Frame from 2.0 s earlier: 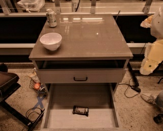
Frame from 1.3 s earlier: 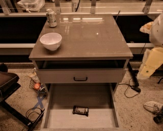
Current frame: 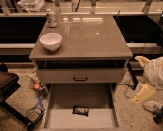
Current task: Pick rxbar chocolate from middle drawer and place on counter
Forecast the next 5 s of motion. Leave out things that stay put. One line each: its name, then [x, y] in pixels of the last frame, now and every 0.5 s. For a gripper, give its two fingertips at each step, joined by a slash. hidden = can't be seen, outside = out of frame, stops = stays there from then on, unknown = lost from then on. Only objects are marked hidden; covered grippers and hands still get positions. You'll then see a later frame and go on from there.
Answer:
robot gripper with yellow fingers: [135, 58]/[133, 102] [125, 63]/[120, 104] [117, 72]/[109, 108] [111, 79]/[103, 112] [109, 81]/[100, 113] [102, 84]/[93, 115] [94, 89]/[86, 117] [92, 90]/[84, 118] [87, 93]/[80, 119] [84, 97]/[78, 123] [81, 100]/[75, 126]

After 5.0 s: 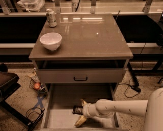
black rxbar chocolate bar: [80, 111] [80, 111] [80, 112] [80, 113] [81, 112] [85, 109] [91, 102] [94, 98] [100, 86] [104, 76] [108, 65]
robot gripper with yellow fingers: [81, 100]/[75, 126] [78, 103]/[74, 122] [76, 105]/[73, 118] [74, 110]/[74, 117] [75, 109]/[75, 115] [78, 106]/[78, 110] [85, 98]/[85, 101] [87, 94]/[87, 97] [93, 82]/[93, 85] [97, 72]/[97, 75] [101, 62]/[101, 65]

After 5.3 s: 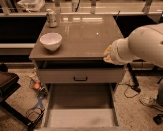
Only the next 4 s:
black rxbar chocolate bar: [111, 59] [109, 42] [104, 35] [99, 35] [93, 35] [90, 35] [89, 35] stops
robot gripper with yellow fingers: [104, 55]/[104, 59] [102, 38]/[103, 42] [98, 32]/[99, 36] [92, 32]/[93, 36] [87, 31]/[88, 35] [85, 32]/[86, 35] [84, 33]/[85, 36] [83, 30]/[84, 37] [81, 19]/[85, 39]

